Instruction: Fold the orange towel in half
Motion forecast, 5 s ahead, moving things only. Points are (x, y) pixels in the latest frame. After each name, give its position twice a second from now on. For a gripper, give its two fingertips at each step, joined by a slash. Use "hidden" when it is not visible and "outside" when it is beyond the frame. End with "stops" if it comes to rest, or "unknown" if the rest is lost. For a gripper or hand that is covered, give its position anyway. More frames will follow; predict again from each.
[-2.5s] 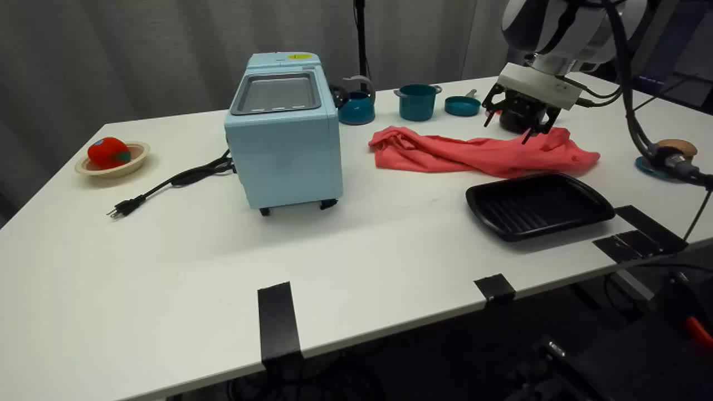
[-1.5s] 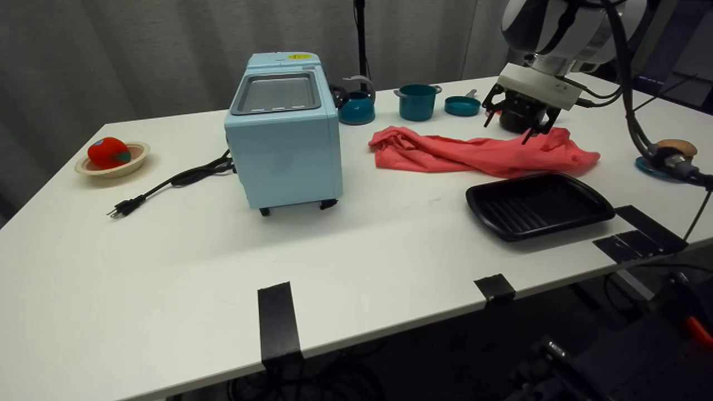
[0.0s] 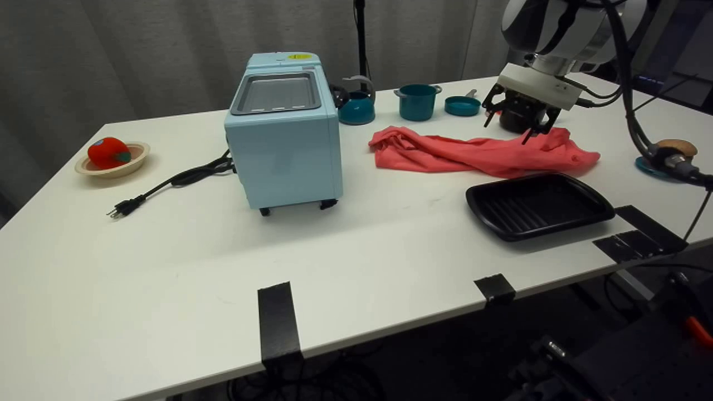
gripper: (522, 142)/(488, 127) (516, 140)/(482, 125) (481, 121)/(446, 106) (425, 113)/(390, 96) (403, 108)/(370, 96) (410, 107)/(378, 101) (409, 107)/(377, 101) (410, 121)/(378, 115) (412, 126)/(379, 121) stops

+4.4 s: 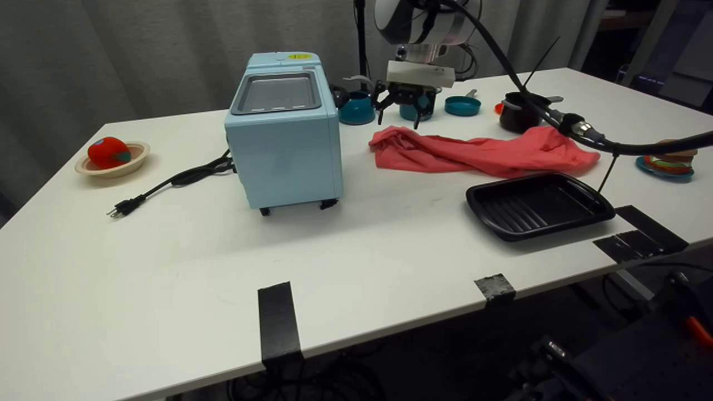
orange towel: (485, 153) (485, 153) (485, 153) (485, 153) (481, 153) (475, 154) (463, 149) (458, 137) (463, 133) (476, 137) (486, 141)
gripper: (414, 128)/(381, 124) (414, 128)/(381, 125) (414, 129)/(381, 126) (415, 146)/(382, 144) (411, 156)/(385, 155) (396, 156)/(387, 155) (378, 138)/(378, 138) (379, 98)/(379, 98) (415, 70)/(415, 70) (470, 99)/(470, 99) (499, 112)/(488, 110)

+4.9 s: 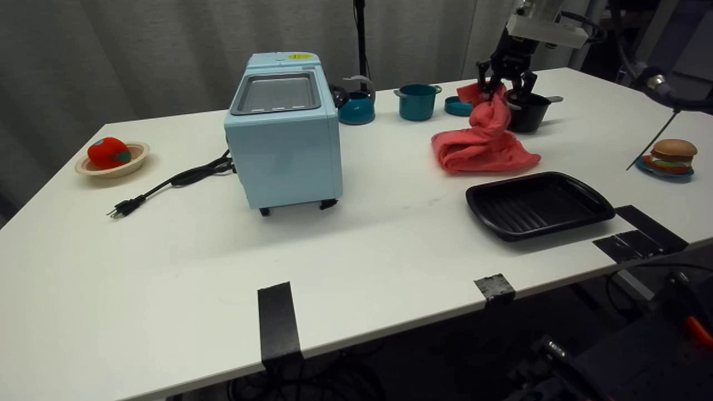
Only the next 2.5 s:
gripper: (493, 112)/(488, 111) (513, 102)/(486, 100) (515, 74)/(478, 72) (526, 51)/(487, 47) (534, 46)/(493, 42) (534, 46)/(494, 43)

